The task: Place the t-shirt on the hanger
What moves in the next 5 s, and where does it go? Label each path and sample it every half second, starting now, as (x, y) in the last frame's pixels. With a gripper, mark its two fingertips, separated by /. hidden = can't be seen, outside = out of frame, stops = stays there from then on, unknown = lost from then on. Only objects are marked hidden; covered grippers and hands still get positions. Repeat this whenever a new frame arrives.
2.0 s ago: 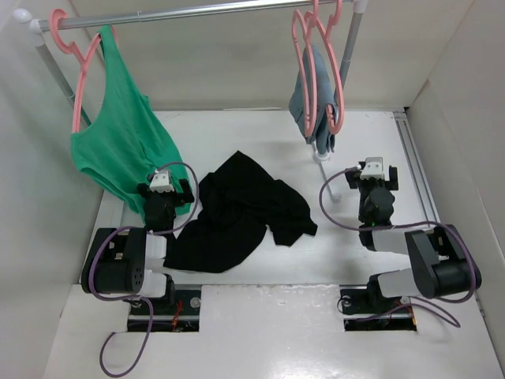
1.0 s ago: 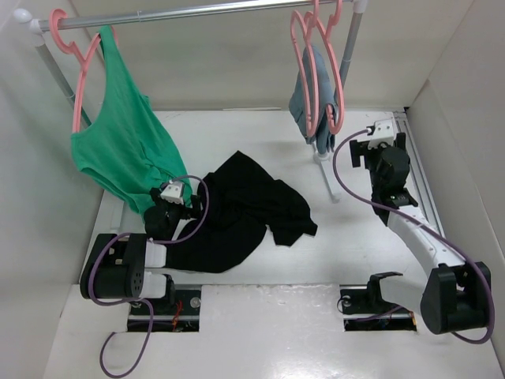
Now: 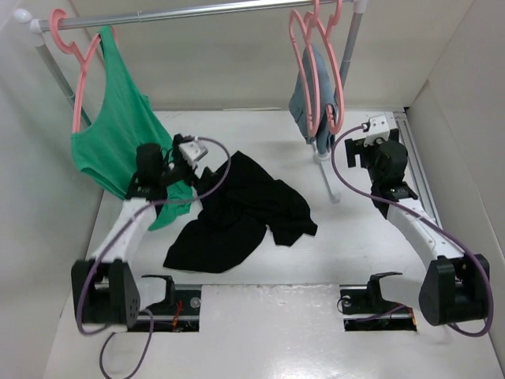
black t-shirt: (238, 216) (238, 216) (238, 216) (235, 194) (234, 203) (227, 207) stops
robot's left gripper: (198, 154)/(217, 177) (234, 193)/(237, 210) (234, 193)/(235, 194) (218, 148)/(219, 150) (216, 169)/(216, 171) (209, 162)/(219, 192) (235, 168)/(239, 196) (241, 170)/(243, 182) (239, 172)/(239, 174) (220, 173)/(221, 175) (217, 171)/(219, 172)
robot's right gripper: (352, 146)/(381, 140) (330, 174)/(354, 161) (293, 217)/(302, 204) (301, 178)/(301, 178) (307, 189)/(307, 189) (279, 203)/(279, 203) (243, 174)/(243, 174) (238, 168)/(238, 168) (241, 179)/(245, 154) (240, 138)/(250, 104) (301, 48)/(321, 28)

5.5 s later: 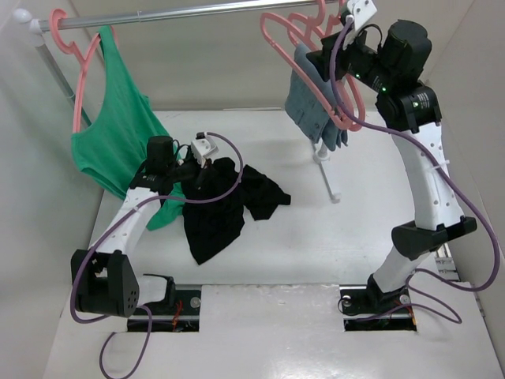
pink plastic hanger: (312, 65) (304, 58) (300, 59) (288, 55) (274, 51) (280, 71) (296, 147) (304, 187) (303, 191) stops
robot's left gripper: (217, 169)/(219, 171) (217, 168)/(218, 170) (217, 168)/(218, 170) (217, 168)/(218, 170) (219, 167)/(220, 169) (220, 164)/(221, 166) (217, 162)/(219, 164) (219, 161)/(220, 163) (223, 163)/(225, 164) stops
robot's right gripper: (306, 53)/(320, 40) (300, 64)/(311, 53) (309, 56)/(320, 48) (309, 53)/(309, 53) (290, 53)/(291, 52) (288, 86)/(288, 85) (304, 173)/(304, 172) (314, 186)/(315, 185) (305, 188)/(306, 186) (307, 191)/(308, 190) (301, 185)/(302, 184)

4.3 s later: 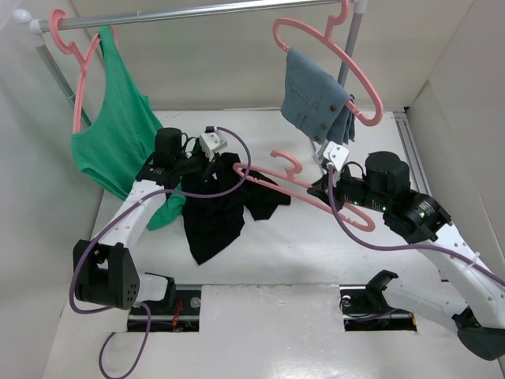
pink plastic hanger: (304, 191) (300, 190) (297, 188) (292, 182) (287, 177) (284, 189) (281, 197) (282, 189) (284, 185) (277, 190) (271, 187)
robot's left gripper: (224, 162)/(225, 163) (225, 163)/(226, 165) (227, 162)/(228, 164) (235, 153)/(236, 156) (251, 153)/(251, 155) (228, 165)/(229, 171) (232, 176)/(232, 177) (244, 168)/(244, 170) (220, 166)/(221, 172) (221, 155)/(221, 179) (230, 183)/(229, 189)
robot's right gripper: (307, 188)/(307, 187) (306, 188)/(307, 187) (298, 185)/(298, 184) (292, 181)/(293, 180) (289, 174)/(289, 173) (289, 191)/(289, 190) (284, 195)/(284, 194) (286, 185)/(287, 184) (288, 183)/(289, 182) (281, 189)/(281, 188) (278, 187)/(278, 186)

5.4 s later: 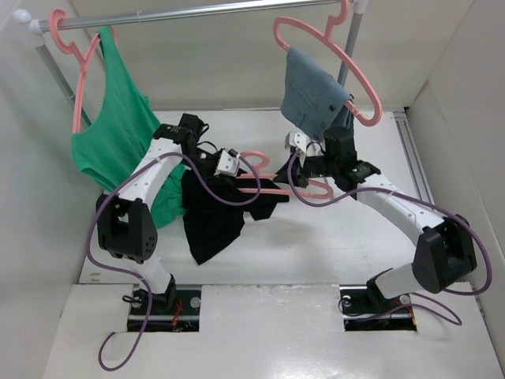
black t-shirt: (224, 205) (226, 206) (231, 206) (230, 208) (226, 206) (230, 206) (244, 205) (253, 204) (247, 204) stops
pink plastic hanger: (267, 182) (260, 190) (248, 212) (248, 213) (247, 188) (253, 185) (267, 182) (276, 180) (269, 182) (266, 182) (263, 177)
robot's left gripper: (237, 180)/(235, 185) (232, 185)/(231, 188) (221, 203)/(220, 205) (221, 202)/(219, 205) (217, 189)/(217, 191) (221, 184)/(221, 187) (211, 177)/(211, 179) (210, 178)/(211, 185) (256, 162)/(258, 186) (272, 158)/(271, 180) (272, 173)/(272, 175)
robot's right gripper: (272, 179)/(272, 178) (269, 190)/(270, 174) (256, 175)/(260, 153) (223, 194)/(226, 179) (251, 191)/(251, 191) (293, 190)/(293, 190) (322, 188)/(322, 188) (326, 195)/(326, 195) (315, 200)/(315, 200) stops

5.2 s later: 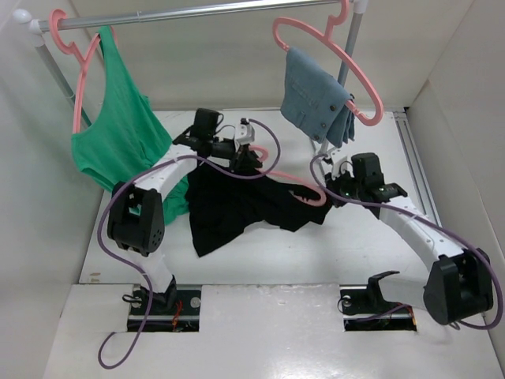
black t-shirt: (245, 201) (247, 201) (246, 205) (245, 207) (245, 207) (253, 203) (273, 195) (282, 193) (284, 193) (281, 187) (285, 183)
pink plastic hanger: (262, 174) (250, 174) (251, 182) (255, 186) (256, 185) (270, 184) (296, 175) (305, 172) (306, 171) (310, 161) (308, 150)
robot's left gripper: (262, 163)/(262, 165) (239, 162)/(239, 165) (250, 170)/(250, 172) (256, 180)/(255, 182) (255, 179)/(255, 181) (228, 150)/(230, 178) (212, 165)/(213, 167) (213, 152)/(221, 177) (239, 162)/(240, 163) (203, 151)/(204, 152) (194, 159)/(195, 160)
robot's right gripper: (323, 196)/(323, 196) (327, 190)/(327, 190) (309, 195)/(317, 187) (281, 189)/(289, 168) (265, 189)/(266, 185) (284, 180)/(284, 179) (307, 174)/(307, 173) (317, 171)/(317, 170) (316, 170)/(317, 169) (325, 159)/(326, 158) (336, 152)/(337, 151)

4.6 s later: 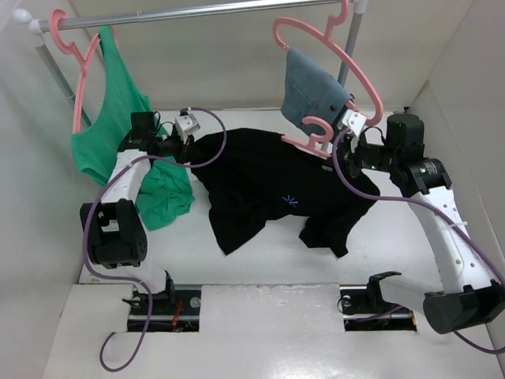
black t-shirt: (281, 186) (286, 182) (290, 175) (286, 146) (279, 127) (272, 146) (264, 149) (267, 152) (271, 147) (282, 148) (290, 161)
pink plastic hanger: (310, 160) (308, 148) (304, 132) (298, 99) (288, 78) (267, 104) (260, 108) (261, 111) (269, 106) (288, 108) (299, 126)
robot's left gripper: (203, 151)/(203, 153) (195, 159)/(195, 160) (207, 172)/(208, 174) (211, 145)/(213, 176) (210, 133)/(218, 162) (214, 105)/(232, 129) (243, 115)/(249, 122) (247, 130)/(248, 132) (261, 159)/(261, 160) (219, 118)/(236, 142) (207, 107)/(227, 134)
robot's right gripper: (326, 159)/(326, 158) (337, 151)/(338, 150) (319, 129)/(320, 128) (317, 86)/(318, 84) (307, 82)/(308, 81) (283, 109)/(284, 108) (276, 114)/(276, 113) (280, 112)/(280, 111) (280, 108)/(281, 107) (297, 106)/(298, 105) (317, 130)/(317, 128)

